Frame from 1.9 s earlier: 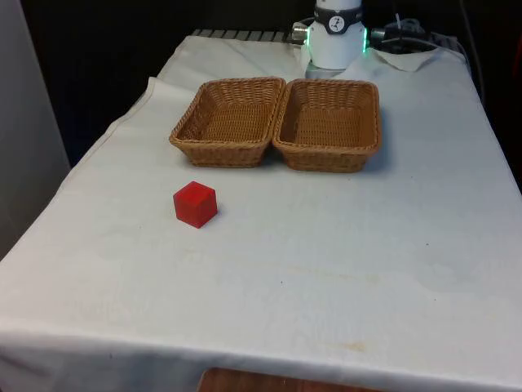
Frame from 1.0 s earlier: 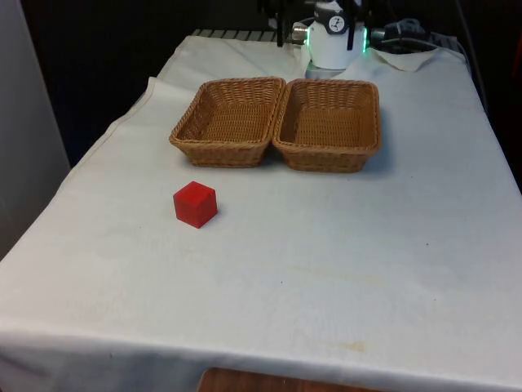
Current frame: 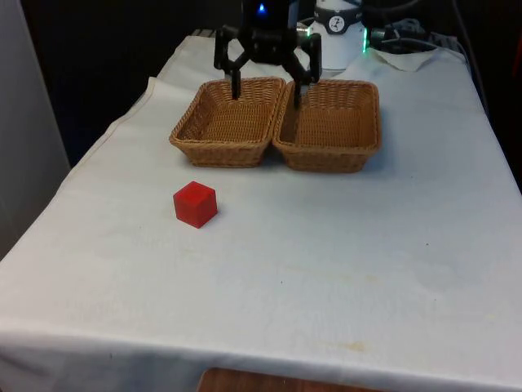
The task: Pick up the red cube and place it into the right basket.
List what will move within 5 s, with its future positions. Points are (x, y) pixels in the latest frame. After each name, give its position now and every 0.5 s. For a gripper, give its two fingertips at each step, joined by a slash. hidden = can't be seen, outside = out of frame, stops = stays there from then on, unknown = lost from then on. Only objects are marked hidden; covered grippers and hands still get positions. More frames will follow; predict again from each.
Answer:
red cube: (195, 204) (195, 204) (195, 204) (195, 204) (195, 204) (195, 204) (195, 205) (195, 205) (195, 195) (198, 169) (198, 139)
black two-finger gripper: (236, 99)/(297, 109) (222, 120)/(280, 130) (200, 137)/(255, 146) (187, 157)/(241, 166) (176, 171)/(229, 181) (171, 183)/(220, 194) (174, 191)/(217, 203) (177, 199)/(213, 211) (178, 193)/(213, 205) (180, 169)/(215, 180) (180, 139)/(215, 148)

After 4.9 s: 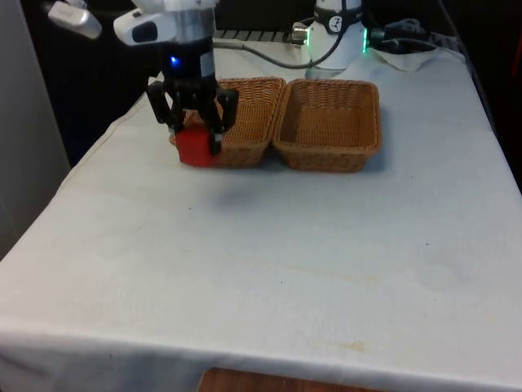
red cube: (198, 145) (198, 115) (204, 102) (209, 88) (210, 86) (216, 94) (223, 105) (226, 118) (224, 128) stops
black two-finger gripper: (180, 145)/(215, 154) (179, 114)/(216, 125) (186, 102)/(221, 111) (192, 89)/(227, 97) (194, 88)/(226, 95) (201, 94)/(231, 101) (208, 105)/(238, 113) (212, 117)/(241, 126) (206, 121)/(248, 131) (207, 113)/(253, 122) (222, 103)/(271, 110)

